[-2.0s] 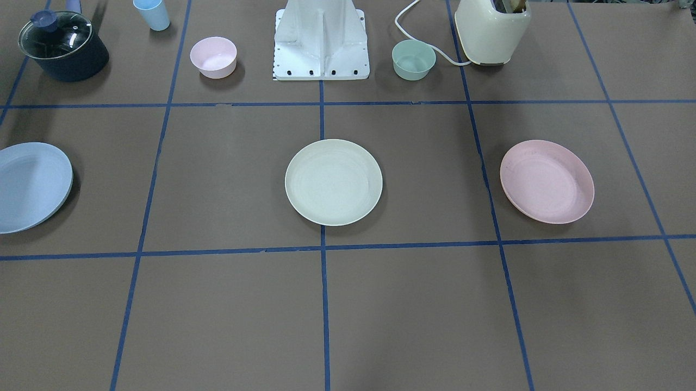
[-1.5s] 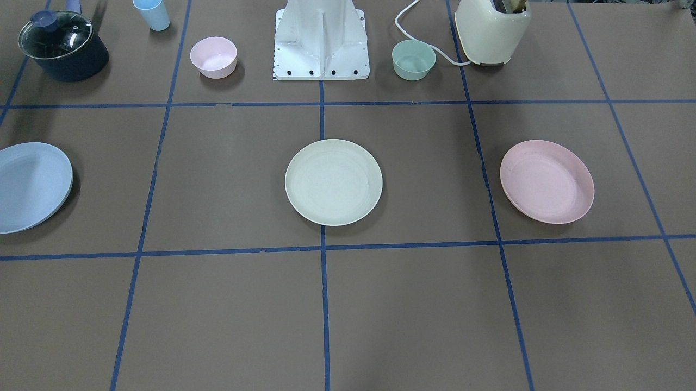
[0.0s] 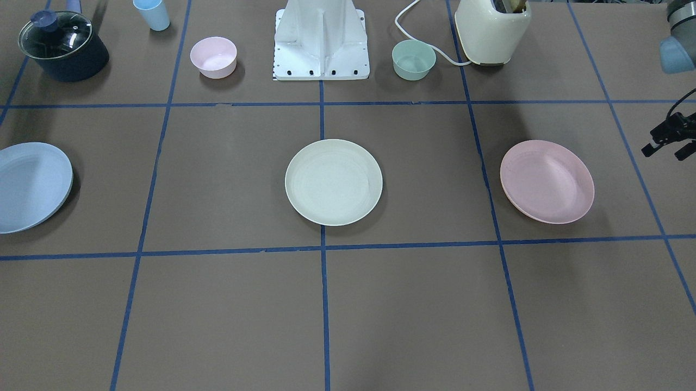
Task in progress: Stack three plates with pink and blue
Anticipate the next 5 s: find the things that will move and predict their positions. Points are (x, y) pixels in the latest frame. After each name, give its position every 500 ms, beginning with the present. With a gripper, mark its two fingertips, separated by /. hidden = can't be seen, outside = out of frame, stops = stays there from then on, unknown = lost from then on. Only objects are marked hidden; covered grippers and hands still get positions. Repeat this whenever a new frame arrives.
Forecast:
pink plate: (547, 181) (547, 181) (547, 181) (543, 173) (539, 163) (531, 155) (484, 163) (452, 159) (419, 154) (395, 155) (376, 161)
light blue plate: (22, 188) (22, 188) (22, 188) (22, 188) (22, 188) (22, 188) (22, 188) (22, 188) (22, 188) (25, 184) (31, 176)
robot's left gripper: (675, 159)/(644, 155) (623, 162)/(594, 159) (597, 169)/(571, 166) (583, 172)/(575, 171) (580, 164)/(578, 164) (579, 153)/(577, 153) (532, 156)/(531, 156) (471, 149)/(470, 149) (456, 146)/(455, 146) (453, 147)/(451, 147) (437, 151)/(436, 151)

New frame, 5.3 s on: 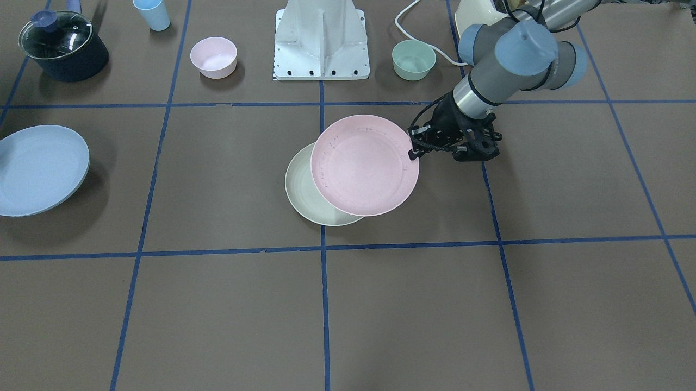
pink plate: (364, 165) (346, 174) (334, 180) stops
light blue plate: (35, 171) (36, 172) (61, 177) (127, 187) (206, 195) (299, 183) (321, 178) (333, 175) stops
robot's left gripper: (413, 157)/(411, 157) (388, 161)/(387, 161) (385, 161)/(375, 161) (416, 174)/(383, 175) (465, 192)/(429, 190) (505, 193)/(468, 189) (515, 196)/(476, 191) (516, 197)/(478, 192) (519, 197)/(481, 193) (557, 200)/(517, 194) (670, 195)/(621, 185)
robot's right gripper: outside outside outside (30, 188)/(29, 188) (152, 192)/(151, 192) (254, 179)/(252, 179) (280, 171)/(278, 171) (288, 172)/(286, 173) (283, 185)/(263, 187) (205, 214)/(166, 215) (78, 218)/(31, 225)

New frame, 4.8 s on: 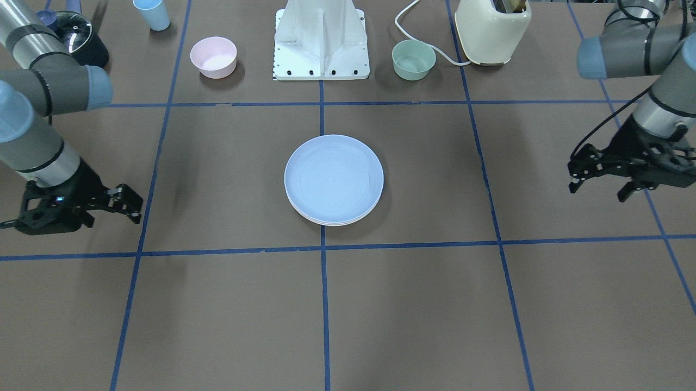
robot's left gripper: (614, 200)/(569, 191) outside/(683, 170) outside outside outside outside stops
robot's right gripper: (139, 221)/(97, 224) (10, 203)/outside outside outside outside outside outside outside stops

